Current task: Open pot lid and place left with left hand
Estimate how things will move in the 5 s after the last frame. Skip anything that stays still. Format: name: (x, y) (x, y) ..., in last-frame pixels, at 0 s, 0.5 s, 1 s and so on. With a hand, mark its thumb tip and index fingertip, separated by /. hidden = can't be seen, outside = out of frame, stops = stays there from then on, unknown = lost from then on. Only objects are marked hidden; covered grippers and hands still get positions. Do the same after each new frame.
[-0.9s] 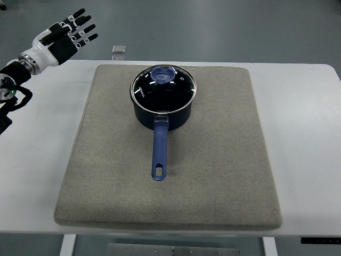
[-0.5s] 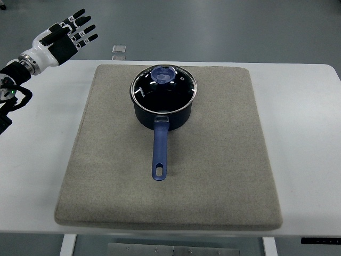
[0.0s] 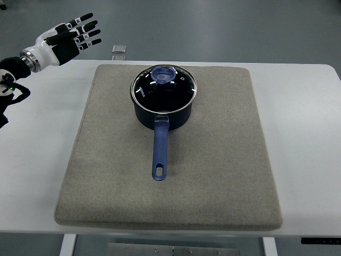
white and black robot hand: (76, 34)/(92, 14) (111, 30)/(113, 4) (124, 49)/(137, 11) (133, 65)/(157, 24) (143, 84)/(173, 48) (151, 94)/(184, 62) (154, 96)/(186, 66) (154, 96)/(184, 69) (154, 96)/(182, 72) (155, 94)/(178, 74) (157, 90)/(178, 72)

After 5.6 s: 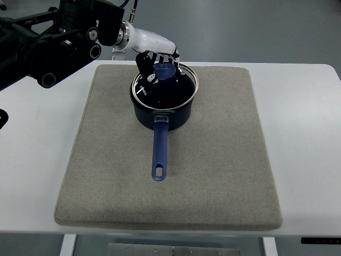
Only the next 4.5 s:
glass pot lid with blue knob: (165, 86) (145, 70) (129, 70) (117, 81) (105, 92) (102, 96) (104, 98) stops
white and black robot hand: (159, 85)/(177, 69) (139, 69)/(157, 56) (124, 69)/(140, 57) (113, 80)/(127, 68) (102, 91)/(114, 79) (100, 95)/(111, 83) (100, 99)/(120, 72) (109, 82)/(119, 47) (113, 69)/(114, 37) (112, 48)/(106, 25)

